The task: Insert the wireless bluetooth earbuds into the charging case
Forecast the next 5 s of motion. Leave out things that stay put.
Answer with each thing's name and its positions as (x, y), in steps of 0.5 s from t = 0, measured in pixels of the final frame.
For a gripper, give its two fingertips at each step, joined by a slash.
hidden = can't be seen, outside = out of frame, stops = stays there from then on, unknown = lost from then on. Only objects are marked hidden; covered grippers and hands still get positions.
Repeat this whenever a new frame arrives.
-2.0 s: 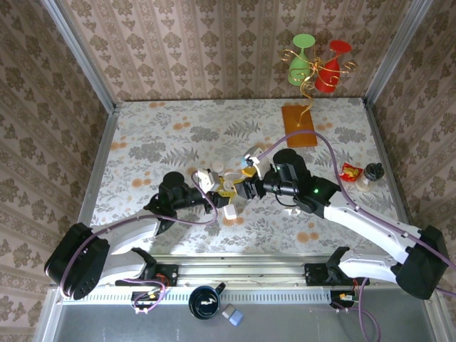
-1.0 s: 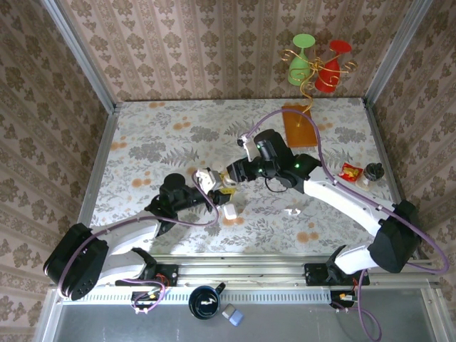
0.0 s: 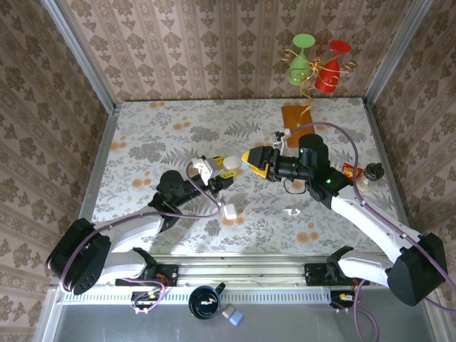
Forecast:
round white charging case: (232, 162) (234, 160) (234, 161) (249, 165) (264, 169) (274, 172) stops
robot's left gripper: (231, 161)/(237, 169) (235, 157)/(240, 166) (233, 157)/(242, 169) (214, 161)/(232, 182) (211, 173)/(229, 191) (212, 171)/(230, 189) (209, 158)/(226, 175) (213, 158)/(225, 175) (217, 165)/(223, 175) (215, 169)/(220, 176) (230, 168)/(234, 178)
robot's right gripper: (243, 158)/(250, 166) (237, 155)/(239, 162) (239, 159)/(240, 162) (261, 161)/(264, 164) (273, 173)/(277, 177) (274, 164)/(284, 174) (277, 165)/(289, 173) (278, 170)/(291, 177) (279, 170)/(292, 177) (280, 169)/(293, 176) (273, 167)/(286, 171)

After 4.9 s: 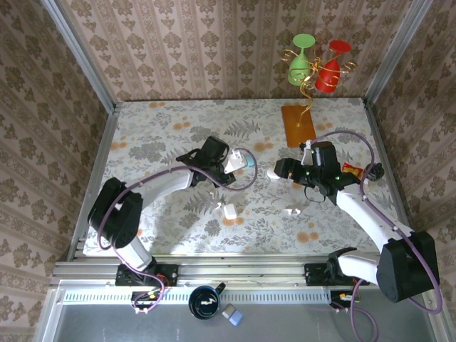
round cream charging case: hidden hidden hidden hidden (254, 165) (251, 165) (248, 170) (249, 171) (247, 173) (214, 159) (181, 146)
robot's left gripper: (227, 167)/(232, 176) (242, 178)/(245, 189) (245, 177)/(248, 188) (244, 176)/(247, 189) (233, 159)/(247, 180) (249, 168)/(251, 182) (251, 173)/(251, 182) (251, 176)/(251, 179) (249, 178)/(249, 181) (232, 167)/(233, 170) (190, 149)/(193, 151)
robot's right gripper: (276, 167)/(290, 172) (257, 172)/(268, 175) (245, 179)/(253, 181) (245, 179)/(247, 179) (257, 164)/(259, 163) (256, 163)/(257, 160) (252, 171)/(253, 168) (251, 175)/(254, 165) (251, 162)/(260, 151) (261, 155)/(274, 148) (240, 182)/(253, 181)

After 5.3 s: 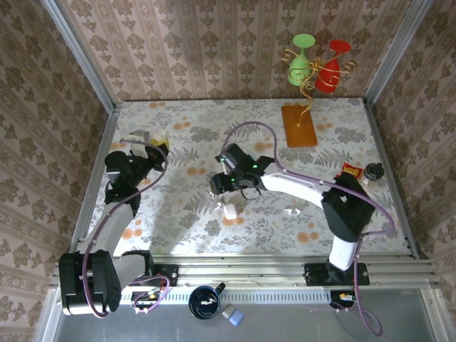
round cream charging case: (162, 138) (158, 136) (155, 135) (152, 133) (168, 138) (190, 145) (202, 152) (213, 159) (224, 166) (227, 168) (227, 169)
white earbud: (212, 194) (212, 194) (212, 194) (212, 194) hidden hidden hidden hidden (243, 163) hidden hidden
robot's left gripper: (163, 140)/(166, 141) (155, 138)/(158, 138) (154, 137)/(157, 137) (154, 137)/(157, 137) (169, 140)/(172, 141) (193, 149)/(196, 150) (200, 154)/(202, 156) (205, 157)/(207, 160) (223, 170)/(224, 173) (232, 175)/(233, 178) (231, 175)/(232, 178)
robot's right gripper: (215, 187)/(229, 183) (208, 195)/(219, 190) (208, 194)/(216, 190) (211, 191)/(214, 189) (229, 180)/(231, 178) (250, 180)/(253, 179) (262, 204)/(266, 203) (263, 201)/(265, 200) (250, 165)/(252, 164) (229, 164)/(229, 163) (227, 165)/(227, 164)

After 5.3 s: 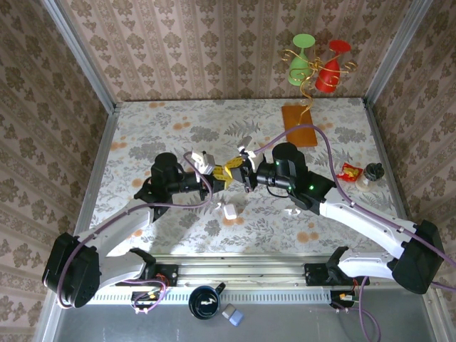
round cream charging case: (228, 169) (226, 165) (225, 165) (226, 163) (227, 161) (228, 160) (229, 162) (213, 157) (197, 153) (183, 149) (179, 148)
robot's left gripper: (231, 174)/(232, 177) (229, 169)/(231, 172) (229, 168)/(230, 171) (227, 166)/(229, 168) (227, 164)/(228, 167) (229, 166)/(230, 169) (230, 167)/(231, 170) (230, 167)/(231, 170) (205, 154)/(208, 156) (182, 152)/(185, 153) (180, 151)/(183, 152)
robot's right gripper: (227, 166)/(227, 165) (226, 163)/(227, 161) (225, 161)/(227, 158) (226, 162)/(228, 160) (226, 164)/(233, 156) (236, 163)/(246, 153) (230, 166)/(241, 156) (226, 167)/(238, 156) (240, 170)/(253, 163) (215, 197)/(226, 193) (207, 215)/(218, 212)

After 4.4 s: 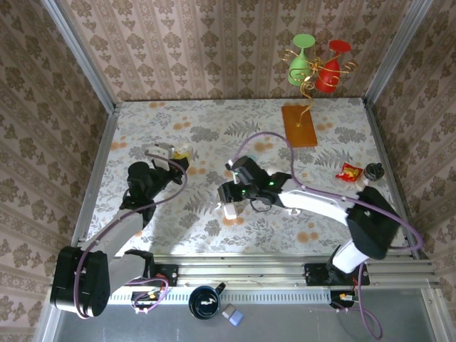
round cream charging case: (184, 150) (180, 148) (178, 148) (179, 148) (180, 148) (181, 149) (191, 156) (203, 166) (216, 175) stops
square white charging case: (229, 212) (235, 212) (240, 211) stops
white earbud: (219, 206) hidden hidden (219, 206) (219, 206) (219, 206) (220, 198) (221, 187) (223, 177) (220, 176) (219, 176)
robot's left gripper: (185, 153)/(187, 154) (180, 151)/(183, 152) (180, 151)/(183, 152) (180, 151)/(183, 152) (181, 152)/(183, 153) (182, 152)/(184, 153) (193, 156)/(196, 157) (211, 168)/(213, 171) (218, 176)/(219, 179) (222, 181)/(222, 183) (222, 180)/(222, 183)
robot's right gripper: (222, 192)/(234, 188) (204, 213)/(215, 210) (218, 212)/(228, 210) (219, 200)/(226, 200) (218, 202)/(223, 202) (219, 202)/(223, 202) (224, 179)/(227, 178) (232, 169)/(234, 166) (226, 171)/(227, 167) stops

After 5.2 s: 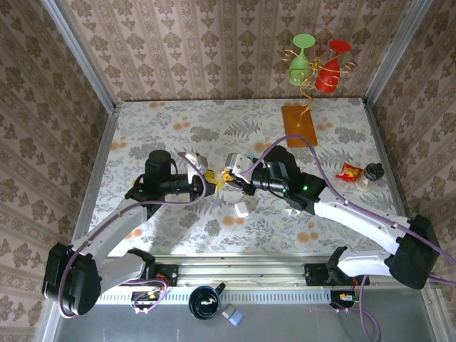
round cream charging case: (218, 178) (218, 178) (218, 176) (218, 175) (219, 173) (223, 175) (221, 176) (221, 175) (219, 177) (219, 178) (224, 187)
robot's right gripper: (224, 175)/(225, 171) (222, 185)/(225, 174) (222, 176)/(230, 159) (224, 173)/(233, 158) (230, 171)/(240, 156) (229, 159)/(240, 149) (220, 174)/(227, 166) (224, 178)/(229, 170) (218, 173)/(225, 164) (224, 182)/(226, 174) (228, 194)/(230, 180)

